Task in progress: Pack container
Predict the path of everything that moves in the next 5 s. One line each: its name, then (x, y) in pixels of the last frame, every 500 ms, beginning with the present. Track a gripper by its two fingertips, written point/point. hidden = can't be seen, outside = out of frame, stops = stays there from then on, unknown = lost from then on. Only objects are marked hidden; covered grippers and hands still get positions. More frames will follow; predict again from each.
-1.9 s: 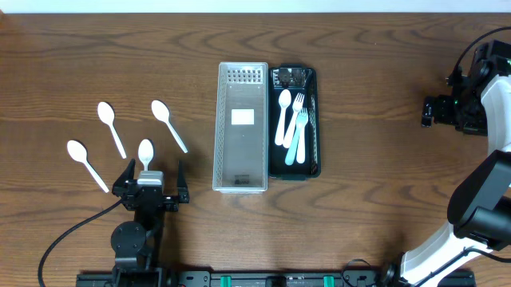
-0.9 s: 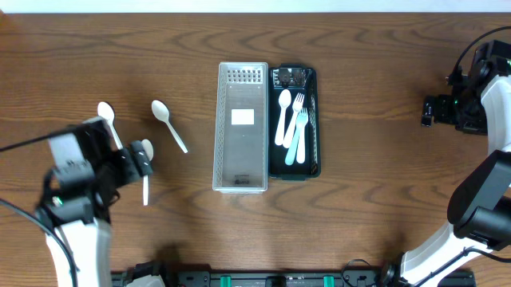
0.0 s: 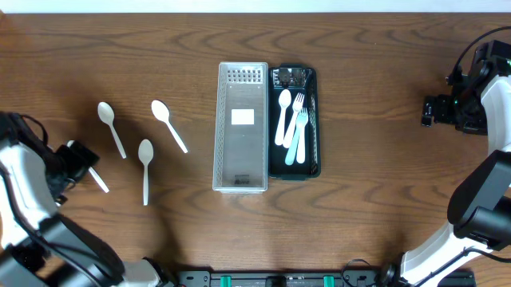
white plastic spoon: (86, 164) (86, 164) (86, 164) (86, 164) (86, 164) (86, 164) (86, 164) (86, 165) (85, 167) (95, 163) (120, 151)
robot's left gripper: (67, 198)/(95, 165) (45, 183)/(75, 153) (53, 177)/(85, 151) (58, 181)/(90, 156) (67, 187)/(98, 164) (72, 185)/(102, 162) (73, 184)/(104, 162) (79, 180)/(97, 166) (85, 175)/(91, 170) (86, 173)/(89, 171) (70, 154)/(73, 152)

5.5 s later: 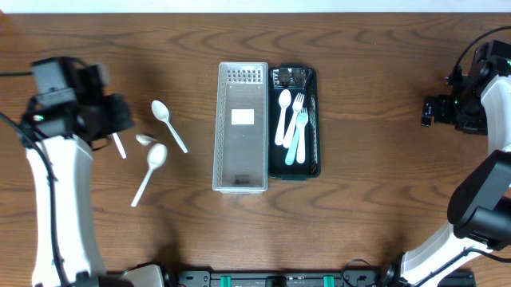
white plastic spoon: (145, 140) (185, 150) stops
robot's left gripper: (126, 113)/(130, 112) (174, 117)/(194, 118) (142, 144)/(183, 130) (109, 137)/(152, 140) (121, 151)/(162, 159) (118, 162)/(156, 173) (132, 163)/(160, 185) (143, 172)/(167, 195) (144, 164)/(167, 189) (147, 171)/(169, 195) (151, 174)/(165, 190)

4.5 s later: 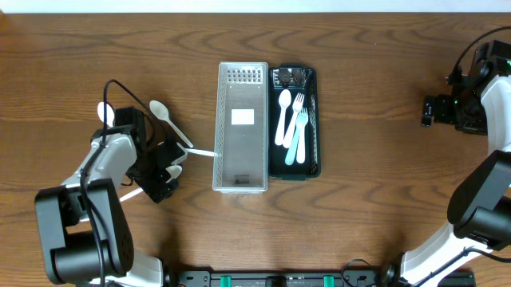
white plastic spoon: (153, 182) (153, 182) (153, 182) (156, 183) (150, 148) (187, 124) (214, 110) (226, 119) (247, 144) stops
robot's left gripper: (147, 171)/(169, 195) (151, 174)/(165, 190) (155, 180)/(161, 186) (158, 182)/(158, 183) (151, 143)/(152, 143) (183, 109)/(183, 110) (219, 108)/(219, 108) (221, 113)/(225, 113) (214, 100)/(235, 101) (174, 91)/(211, 87) (95, 125)/(130, 102)

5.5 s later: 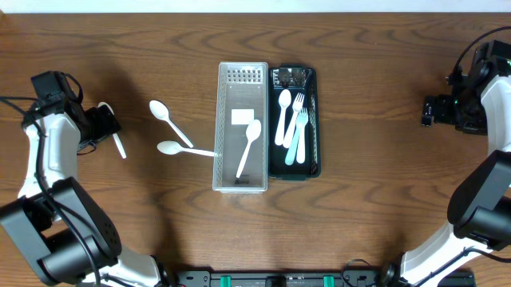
white plastic spoon: (112, 128) (112, 128) (112, 128) (112, 128) (112, 128) (112, 128) (110, 129) (106, 128) (103, 109) (147, 103) (200, 118)
robot's left gripper: (77, 147)/(112, 128) (78, 134)/(114, 120) (91, 127)/(128, 119) (93, 130)/(129, 123) (92, 132)/(120, 123) (93, 137)/(123, 126) (97, 134)/(119, 126) (107, 128)/(108, 128) (98, 110)/(98, 109) (158, 91)/(159, 91) (203, 120)/(205, 120)

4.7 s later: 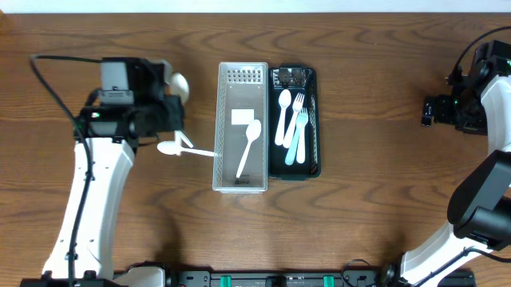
white plastic spoon: (179, 110) (215, 124) (222, 128) (229, 133) (236, 137) stops
robot's left gripper: (181, 114)/(182, 114) (216, 121)/(218, 122) (222, 117)/(233, 117) (187, 81)/(224, 80) (128, 116)/(160, 91) (144, 129)/(168, 102) (146, 131)/(170, 105) (145, 132)/(169, 107) (146, 133)/(170, 108) (147, 136)/(171, 112) (147, 140)/(172, 117)

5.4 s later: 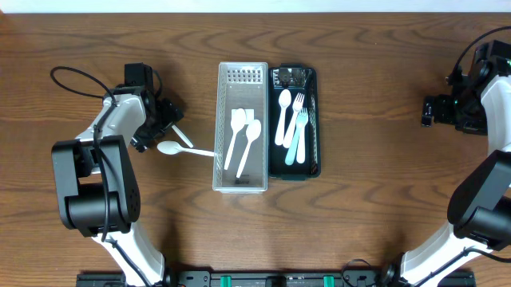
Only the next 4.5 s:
robot's left gripper: (147, 143)/(173, 121) (152, 131)/(180, 112) (152, 135)/(181, 116) (152, 135)/(181, 117) (161, 129)/(172, 122) (165, 121)/(167, 120) (154, 99)/(166, 92) (153, 106)/(166, 98) (151, 115)/(164, 107) (154, 118)/(166, 109)

